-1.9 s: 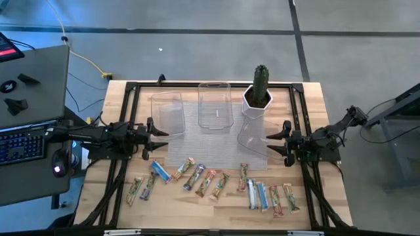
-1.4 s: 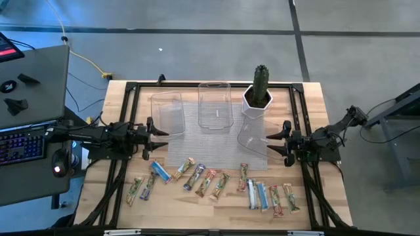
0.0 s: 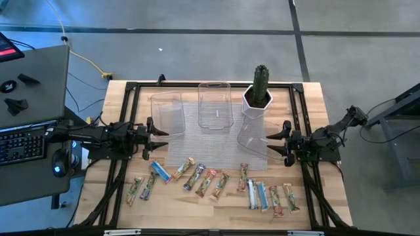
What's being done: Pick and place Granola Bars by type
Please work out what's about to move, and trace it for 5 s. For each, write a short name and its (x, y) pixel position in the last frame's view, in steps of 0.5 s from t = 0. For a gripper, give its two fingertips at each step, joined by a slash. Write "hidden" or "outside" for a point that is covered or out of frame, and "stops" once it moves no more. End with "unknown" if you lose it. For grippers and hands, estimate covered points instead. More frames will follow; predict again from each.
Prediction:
robot's left gripper: (169, 136)/(168, 144) (169, 135)/(168, 143) (169, 136)/(168, 143) (169, 140)/(167, 147) (168, 140)/(166, 146) (167, 128)/(166, 133) (165, 118)/(166, 123) (164, 115)/(164, 123) (174, 115)/(178, 122) (152, 155)/(156, 160) (148, 173)/(153, 177)

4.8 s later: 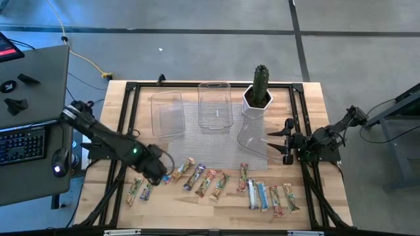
robot's left gripper: (146, 166)/(150, 171) (148, 176)/(153, 180) (152, 177)/(157, 181) (151, 180)/(156, 184) (149, 185)/(154, 188) (146, 180)/(152, 183) (145, 180)/(150, 183) (143, 182)/(152, 187) (144, 183)/(152, 188) (148, 183)/(153, 186) (155, 171)/(159, 174)

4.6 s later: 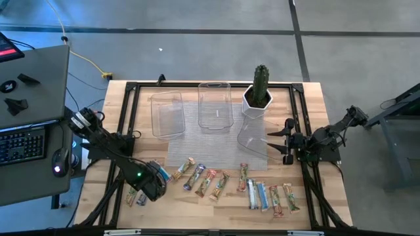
dark blue granola bar: (146, 192) hidden hidden (165, 105) (163, 107) (172, 109) stops
robot's left gripper: (149, 182)/(154, 185) (153, 162)/(157, 164) (161, 120)/(165, 123) (162, 96)/(167, 98) (166, 101)/(169, 104) (176, 104)/(178, 108) (168, 102)/(170, 110) (171, 103)/(176, 112) (171, 122)/(177, 131) (176, 141)/(183, 148) (188, 155)/(194, 163)
robot's right gripper: (267, 143)/(267, 135) (267, 143)/(267, 135) (278, 138)/(278, 129) (268, 143)/(268, 134) (265, 145)/(265, 136) (265, 144)/(265, 136) (266, 144)/(266, 135) (267, 139)/(267, 130) (267, 130)/(269, 122) (250, 148)/(251, 139) (238, 162)/(237, 154)

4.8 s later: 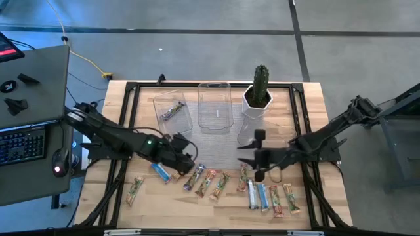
dark blue granola bar: (194, 177) (194, 177) (194, 177) (193, 177) (195, 176) hidden hidden (174, 112) (174, 116) (175, 118) (175, 119)
robot's left gripper: (186, 149)/(192, 156) (191, 163)/(197, 171) (192, 170)/(198, 177) (190, 172)/(196, 179) (193, 173)/(195, 178) (188, 144)/(190, 149) (166, 103)/(170, 107) (173, 107)/(176, 110) (174, 115)/(177, 119) stops
robot's right gripper: (237, 158)/(237, 150) (239, 163)/(238, 154) (239, 162)/(238, 154) (239, 163)/(239, 154) (240, 164)/(239, 156) stops

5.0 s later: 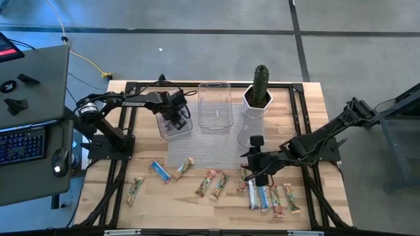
navy and white granola bar: (253, 194) (253, 194) (253, 194) (253, 194) (251, 193) (248, 192) (232, 177) (208, 152) (184, 127) (174, 124) (170, 125)
robot's left gripper: (174, 117)/(177, 120) (176, 117)/(178, 121) (175, 117)/(179, 122) (179, 108)/(183, 114) (181, 108)/(186, 114) (182, 111)/(187, 116) (182, 111)/(187, 116) (179, 109)/(184, 115) (169, 90)/(174, 96) (163, 91)/(168, 98) (163, 91)/(168, 98)
robot's right gripper: (241, 166)/(240, 158) (241, 166)/(241, 158) (245, 178)/(243, 169) (258, 197)/(252, 191) (257, 200)/(250, 196) (250, 197)/(244, 194) (241, 192)/(240, 191) (220, 170)/(220, 169) (186, 127)/(186, 126) (177, 124)/(177, 123) (177, 126)/(177, 122)

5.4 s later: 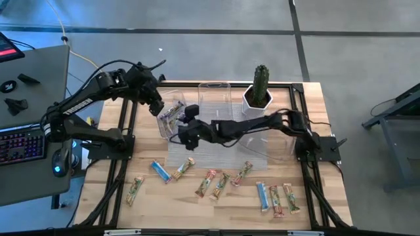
light blue granola bar: (161, 172) (161, 172) (161, 172) (161, 172) (161, 172) (161, 172) (162, 172) (167, 172) (184, 157) (208, 121) (216, 103)
robot's left gripper: (159, 97)/(164, 103) (152, 128)/(157, 135) (149, 163)/(153, 171) (154, 161)/(157, 169) (153, 160)/(155, 168) (160, 166)/(158, 175) (162, 167)/(160, 175) (163, 169)/(163, 174) (183, 169)/(183, 174) (213, 110)/(214, 115) (216, 98)/(218, 102)
robot's right gripper: (180, 124)/(180, 119) (209, 113)/(211, 107) (224, 114)/(225, 107) (223, 116)/(225, 109) (223, 116)/(225, 109) (223, 116)/(225, 109) (223, 116)/(225, 109) (222, 121)/(223, 114) (227, 124)/(228, 118) (246, 141)/(247, 135) (246, 157)/(247, 151)

